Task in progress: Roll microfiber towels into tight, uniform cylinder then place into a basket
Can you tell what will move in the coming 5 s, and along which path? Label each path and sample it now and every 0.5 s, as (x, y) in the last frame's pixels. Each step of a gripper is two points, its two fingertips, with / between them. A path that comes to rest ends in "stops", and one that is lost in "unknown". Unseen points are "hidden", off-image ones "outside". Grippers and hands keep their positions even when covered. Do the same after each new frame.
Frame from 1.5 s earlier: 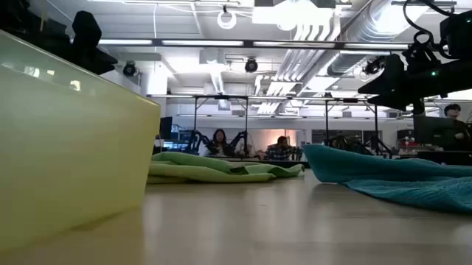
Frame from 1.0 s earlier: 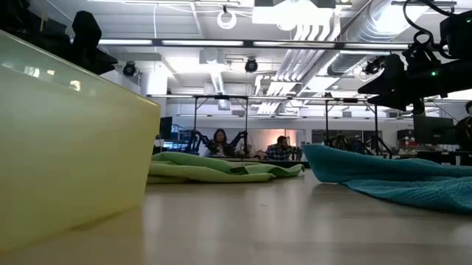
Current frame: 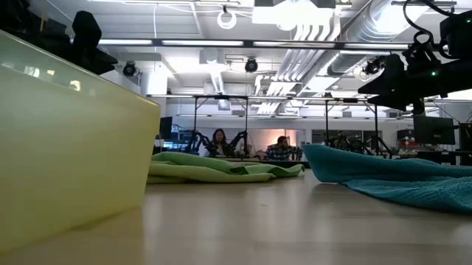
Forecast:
robot's right gripper: (358, 92)/(367, 101) (358, 92)/(367, 101) (358, 92)/(367, 101) (358, 92)/(367, 101) (358, 92)/(367, 101) (358, 92)/(367, 101) (358, 92)/(367, 101) (358, 92)/(367, 101) (358, 91)/(367, 101) (361, 55)/(367, 68) (365, 28)/(368, 44)

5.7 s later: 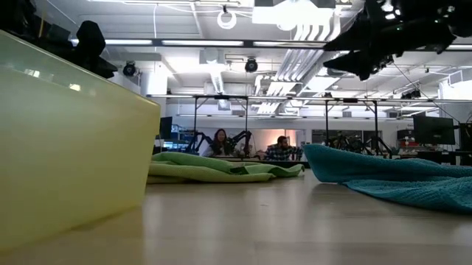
teal microfiber towel: (406, 179) (406, 179) (406, 179) (403, 178) (391, 175) (379, 172) stops
robot's left gripper: (116, 74)/(119, 70) (116, 74)/(119, 70) (116, 74)/(119, 70) (116, 74)/(119, 70) (116, 74)/(119, 70) (116, 74)/(119, 70) (116, 74)/(119, 70) (116, 74)/(119, 70) (116, 74)/(119, 70) (117, 73)/(120, 69) (123, 55)/(124, 50)
robot's right gripper: (321, 50)/(322, 65) (333, 63)/(323, 85) (354, 111)/(335, 130) (338, 158)/(326, 166) (320, 164)/(319, 164) (315, 161)/(315, 160) (325, 162)/(325, 162) (338, 168)/(338, 168) (336, 167)/(336, 167) (334, 166)/(334, 166) (331, 165)/(331, 165)

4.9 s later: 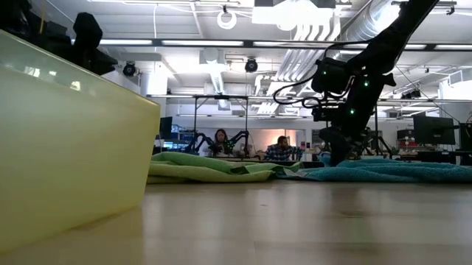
green microfiber towel: (212, 169) (212, 169) (212, 169) (212, 169) (207, 167) (193, 163) (150, 160) (142, 159) (153, 159) stops
robot's left gripper: (118, 66)/(121, 61) (137, 51)/(137, 46) (175, 74)/(176, 71) (206, 123)/(208, 121) (200, 167)/(201, 168) (147, 169)/(147, 173) (91, 162)/(90, 166) (76, 144)/(77, 149) (125, 117)/(126, 121) (89, 134)/(89, 138) (73, 136)/(75, 141)

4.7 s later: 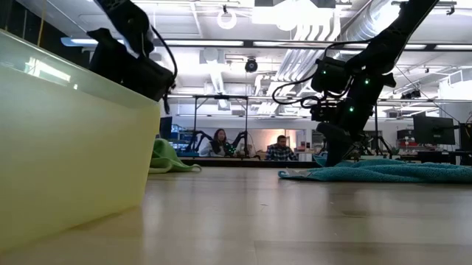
teal microfiber towel: (380, 172) (380, 172) (380, 172) (358, 164) (330, 147) (316, 130) (323, 125) (329, 122) (327, 122) (324, 119) (322, 104)
robot's left gripper: (75, 136)/(75, 141) (75, 134)/(78, 141) (99, 123)/(99, 129) (211, 118)/(214, 119) (247, 114)/(252, 114) (272, 108)/(277, 106) (293, 70)/(297, 69) (299, 60)/(302, 59) (296, 71)/(300, 69) (295, 89)/(299, 87) (288, 104)/(292, 102)
robot's right gripper: (328, 168)/(328, 168) (328, 168)/(328, 168) (327, 168)/(327, 168) (305, 139)/(305, 139) (290, 96)/(290, 96) (295, 54)/(295, 55) (314, 48)/(314, 48) (312, 47)/(312, 47) (309, 44)/(309, 44) (297, 30)/(297, 30) (292, 10)/(292, 10)

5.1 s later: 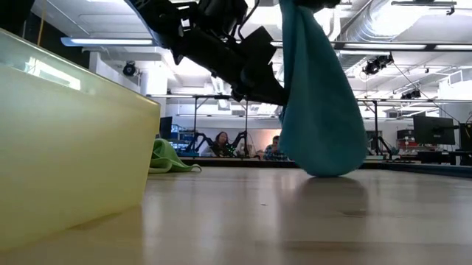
teal microfiber towel: (322, 100) (313, 89) (312, 87) (308, 101) (276, 110) (275, 107) (261, 127) (249, 138) (239, 144) stops
robot's left gripper: (288, 104)/(292, 102) (289, 100)/(293, 99) (286, 107)/(288, 106) (254, 100)/(254, 100) (233, 77)/(233, 77) (234, 63)/(234, 63) (230, 81)/(230, 81) (235, 109)/(235, 109) (233, 103)/(233, 103) (232, 104)/(232, 104) (229, 106)/(229, 106)
robot's right gripper: (294, 2)/(294, 2) outside outside (303, 11)/(303, 11) (285, 45)/(285, 45) (301, 41)/(301, 41) (304, 78)/(304, 81) (309, 96)/(307, 101) (285, 119)/(281, 119) (256, 155)/(255, 153) (257, 171)/(258, 169)

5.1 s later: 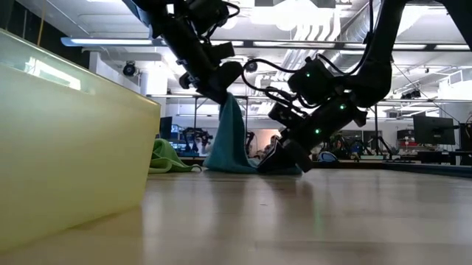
teal microfiber towel: (237, 147) (240, 148) (242, 149) (250, 138) (263, 114) (276, 101) (288, 130) (289, 140) (283, 138) (276, 132) (273, 141)
robot's left gripper: (229, 107)/(229, 107) (226, 109)/(226, 109) (226, 112)/(226, 112) (223, 113)/(223, 113) (235, 72)/(235, 72) (236, 53)/(236, 53) (251, 107)/(251, 107) (243, 112)/(243, 112) (225, 106)/(225, 106) (209, 94)/(209, 94) (204, 121)/(204, 121)
robot's right gripper: (258, 171)/(258, 170) (262, 160)/(262, 160) (274, 171)/(274, 171) (281, 138)/(281, 138) (303, 88)/(303, 88) (317, 51)/(318, 51) (339, 113)/(339, 113) (336, 113)/(336, 113) (348, 111)/(348, 111) (357, 105)/(357, 105) (350, 124)/(350, 124)

